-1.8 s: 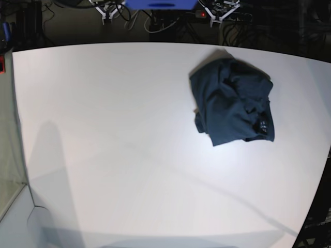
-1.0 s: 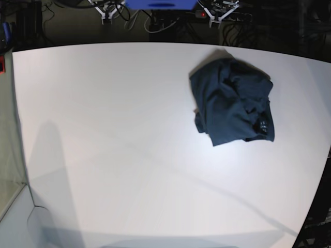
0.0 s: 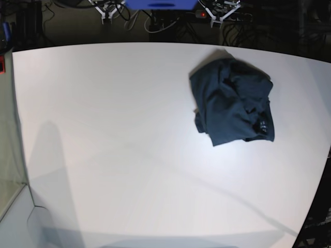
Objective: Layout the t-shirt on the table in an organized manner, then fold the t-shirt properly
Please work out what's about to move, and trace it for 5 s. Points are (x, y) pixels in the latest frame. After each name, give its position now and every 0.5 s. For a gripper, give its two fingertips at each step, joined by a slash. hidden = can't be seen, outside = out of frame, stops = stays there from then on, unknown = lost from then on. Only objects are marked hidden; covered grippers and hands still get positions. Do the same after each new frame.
dark blue t-shirt: (233, 101) (233, 101) (233, 101) (233, 101) (233, 101) (233, 101) (233, 101) (233, 101) (233, 101) (208, 114) (167, 136)
robot's left gripper: (212, 7)/(212, 7) (212, 6)/(212, 6) (212, 4)/(212, 4) (225, 10)/(224, 10) (257, 40)/(257, 39) (299, 60)/(298, 60) (305, 59)/(305, 59) (306, 69)/(306, 69) (301, 73)/(301, 73) (302, 81)/(301, 81) (295, 91)/(295, 91)
robot's right gripper: (114, 2)/(114, 2) outside outside outside (91, 30)/(90, 30) (135, 66)/(134, 67) (237, 83)/(222, 94) (232, 87)/(219, 98) (219, 87)/(216, 90) (175, 141)/(174, 142) (119, 179)/(118, 179)

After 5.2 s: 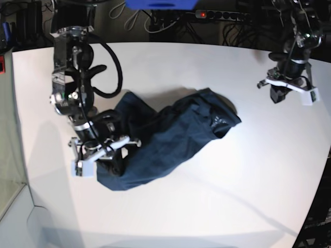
dark blue t-shirt: (163, 137) (160, 134) (159, 132) (166, 141) (170, 150) (171, 158) (173, 160) (173, 160) (173, 161) (171, 161) (166, 161)
robot's left gripper: (274, 103)/(273, 103) (259, 111)/(242, 117) (236, 118)/(220, 122) (246, 129)/(244, 129) (272, 158)/(271, 159) (269, 191)/(268, 191) (266, 185)/(255, 192) (267, 152)/(250, 159) (276, 140)/(261, 150) (262, 130)/(246, 139) (235, 128)/(217, 133)
robot's right gripper: (120, 175)/(119, 175) (115, 164)/(114, 164) (113, 156)/(112, 156) (90, 160)/(89, 160) (89, 170)/(88, 170) (83, 184)/(79, 183) (100, 150)/(83, 149) (115, 120)/(98, 121) (116, 124)/(101, 124) (97, 148)/(96, 148) (45, 186)/(44, 186)

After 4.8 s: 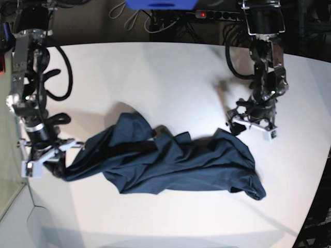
dark blue t-shirt: (170, 161) (159, 160) (149, 160) (143, 160) (143, 160) (143, 160) (152, 151) (167, 136) (187, 114) (189, 120) (189, 135)
robot's left gripper: (247, 127)/(230, 134) (234, 128)/(216, 133) (195, 127)/(176, 131) (168, 142)/(146, 145) (146, 141)/(123, 142) (147, 149)/(129, 150) (144, 140)/(143, 140) (204, 113)/(204, 113) (234, 135)/(233, 135) (218, 165)/(217, 165) (192, 217)/(191, 217)
robot's right gripper: (61, 179)/(59, 179) (32, 167)/(30, 166) (53, 154)/(43, 149) (68, 133)/(57, 130) (68, 127)/(57, 124) (68, 124)/(57, 121) (68, 126)/(57, 123) (67, 138)/(56, 136) (102, 124)/(89, 125) (129, 105)/(116, 109) (124, 96)/(112, 100)

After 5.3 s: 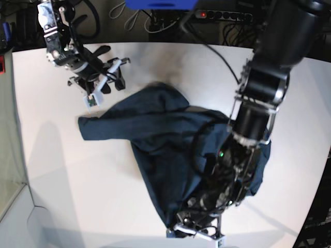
robot's left gripper: (178, 236)/(177, 236) (201, 239)/outside (240, 181)/(214, 188) (254, 134)/(230, 141) (266, 133)/(240, 137) (290, 132)/(266, 140) (290, 132)/(266, 140) (291, 131)/(267, 139) stops
robot's right gripper: (124, 89)/(112, 92) (124, 87)/(112, 91) (119, 105)/(107, 108) (110, 115)/(98, 117) (156, 101)/(144, 104) (138, 102)/(126, 105) (74, 121)/(62, 121) (72, 131)/(60, 131) (80, 124)/(68, 124) (86, 120)/(85, 120) (88, 149)/(87, 149)

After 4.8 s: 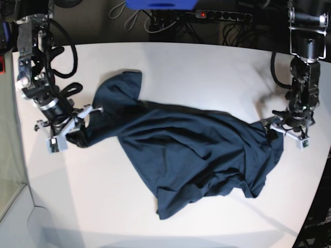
dark blue t-shirt: (185, 146) (187, 146) (188, 143) (188, 136) (188, 132) (187, 132) (183, 132) (180, 131) (174, 133) (169, 134) (169, 133)
robot's left gripper: (291, 130)/(267, 138) (292, 128)/(268, 136) (296, 131)/(272, 139) (305, 133)/(281, 141) (323, 143)/(301, 156) (297, 131)/(273, 142) (303, 126)/(280, 137) (303, 125)/(280, 136) (301, 128)/(277, 136) (289, 129)/(261, 133) (291, 119)/(265, 127)
robot's right gripper: (86, 146)/(85, 146) (101, 152)/(100, 152) (154, 89)/(153, 89) (196, 36)/(195, 36) (196, 26)/(189, 35) (178, 45)/(165, 60) (149, 118)/(149, 118) (131, 120)/(130, 121) (92, 157)/(91, 157) (75, 168)/(75, 168) (100, 106)/(99, 106)

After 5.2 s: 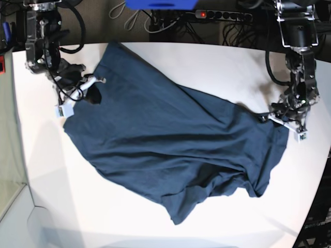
dark blue t-shirt: (169, 133) (170, 131) (171, 128) (172, 125) (171, 124) (171, 122) (168, 128) (165, 128) (161, 120) (154, 118) (154, 118)
robot's left gripper: (284, 121)/(274, 124) (281, 104)/(280, 104) (277, 107)/(276, 107) (283, 95)/(282, 95) (281, 95)/(265, 93) (259, 142)/(244, 143) (253, 154)/(240, 157) (278, 159)/(267, 166) (300, 133)/(289, 140) (313, 138)/(303, 146) (243, 160)/(228, 163)
robot's right gripper: (100, 103)/(99, 103) (83, 122)/(82, 122) (62, 138)/(62, 138) (68, 132)/(67, 132) (88, 109)/(87, 109) (94, 104)/(94, 104) (88, 101)/(88, 101) (64, 110)/(63, 110) (54, 119)/(53, 119) (59, 113)/(58, 113) (98, 118)/(97, 118)

